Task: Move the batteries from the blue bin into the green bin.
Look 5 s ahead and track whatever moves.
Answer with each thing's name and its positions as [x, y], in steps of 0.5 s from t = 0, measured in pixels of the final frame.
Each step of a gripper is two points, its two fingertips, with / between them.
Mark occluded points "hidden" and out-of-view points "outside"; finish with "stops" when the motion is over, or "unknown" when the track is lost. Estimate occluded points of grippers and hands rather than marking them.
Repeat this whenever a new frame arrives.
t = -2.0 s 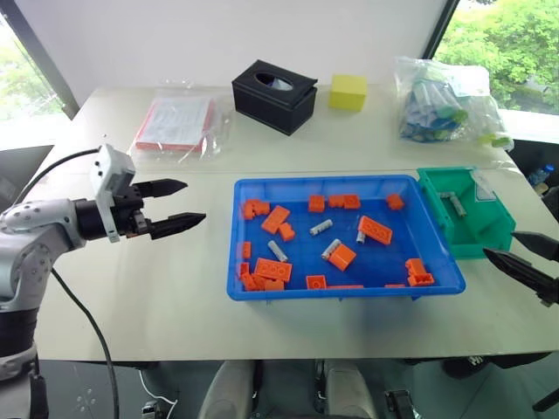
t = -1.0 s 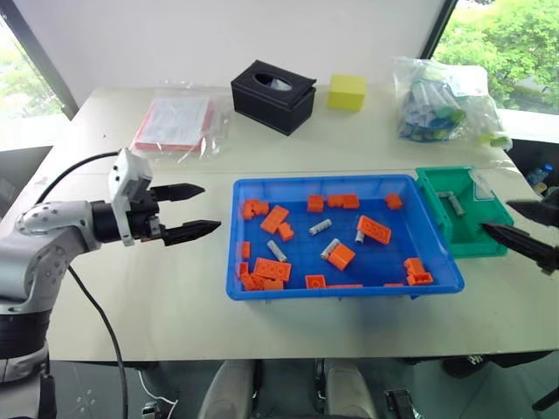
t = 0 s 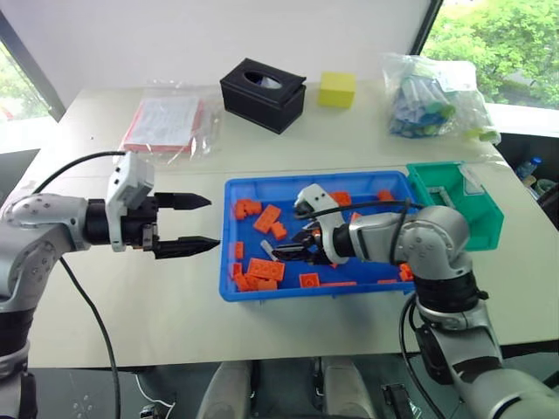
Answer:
grey battery: [269, 251] [264, 251] [266, 250] [377, 155] [417, 191] [458, 228] hidden [458, 228] hidden [458, 228] hidden
left gripper: [211, 203]/[221, 242] [213, 196]/[223, 236] [214, 196]/[224, 236] [227, 196]/[234, 236] [233, 193]/[239, 233] [238, 191]/[244, 230] [236, 195]/[243, 236] [228, 198]/[237, 239] [238, 196]/[243, 239] [242, 193]/[247, 236] [241, 191]/[248, 232]
right gripper: [291, 238]/[271, 253] [269, 240]/[255, 251] [265, 245]/[259, 251] [375, 150]/[369, 154] [362, 163]/[354, 184] [350, 175]/[339, 214] [314, 192]/[318, 227] [342, 189]/[329, 221] [346, 237]/[323, 263] [344, 236]/[325, 257] [345, 222]/[330, 238]

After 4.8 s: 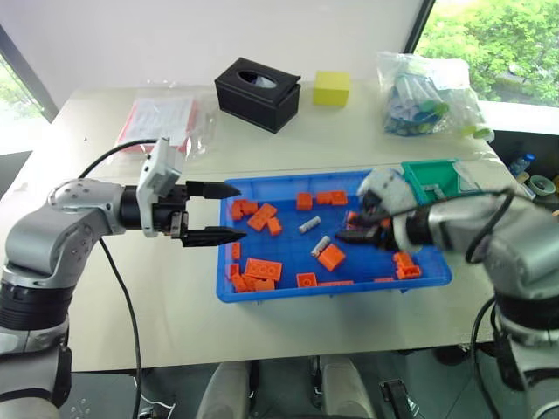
grey battery: [321, 246] [321, 246] [321, 246] [322, 247] [326, 252] [326, 255] [323, 256] [324, 264] [346, 225] [421, 196] hidden
grey battery: [350, 230] [351, 230] hidden [353, 230] [355, 236] [357, 239] [355, 237] hidden [359, 240] stops
orange curved block: [331, 257] [332, 257] [332, 257] [345, 259] [367, 273] [379, 281] stops
long orange brick: [363, 226] [364, 227] hidden [366, 227] [369, 232] [371, 235] [369, 234] hidden [373, 236] stops
right gripper: [347, 221]/[335, 235] [342, 223]/[323, 243] [339, 237]/[317, 258] [350, 249]/[331, 266] [371, 252]/[354, 271] [352, 233]/[349, 262] [330, 230]/[338, 257] [324, 253]/[329, 267] [345, 221]/[344, 231] [423, 195]/[420, 213] [442, 174]/[425, 196]

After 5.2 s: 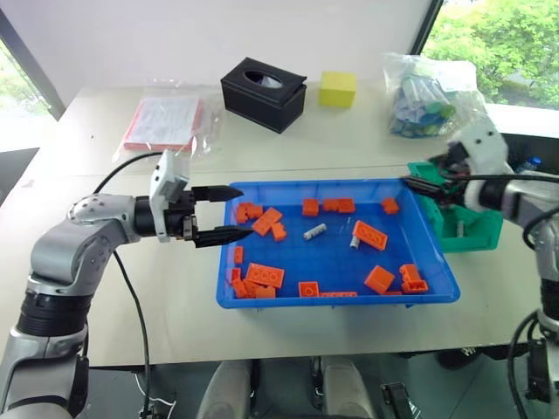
grey battery: [314, 231] [317, 231] [314, 233] [338, 200] [446, 195] [445, 227] hidden hidden hidden hidden [443, 228]
grey battery: [356, 238] [359, 240] [356, 239] [358, 239] [353, 237] [354, 237] [355, 236] [346, 231] [322, 225] [300, 223] [294, 224]
long orange brick: [370, 235] [372, 236] [371, 236] [372, 235] [367, 234] [368, 234] [366, 228] [364, 219] [364, 219] [364, 219] hidden
right gripper: [427, 160]/[400, 180] [324, 209]/[316, 238] [312, 226]/[309, 241] [341, 196]/[337, 203] [455, 184]/[445, 189] [429, 184]/[406, 205] [380, 219]/[365, 245] [375, 223]/[364, 237] [364, 222]/[353, 227] [318, 227]/[296, 234] [288, 217]/[282, 222]

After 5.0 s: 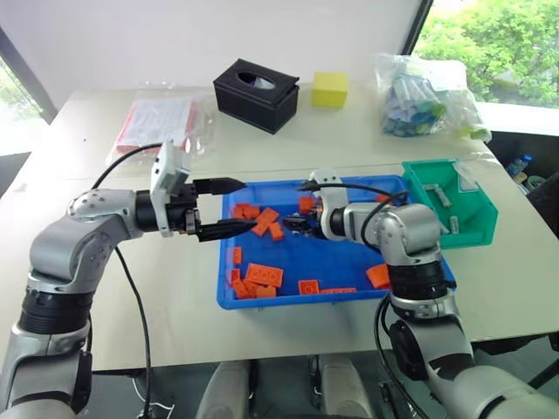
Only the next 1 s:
grey battery: [294, 224] [316, 230] [443, 187]
right gripper: [288, 217]/[282, 222] [310, 219]/[305, 223] [438, 169]/[432, 174]

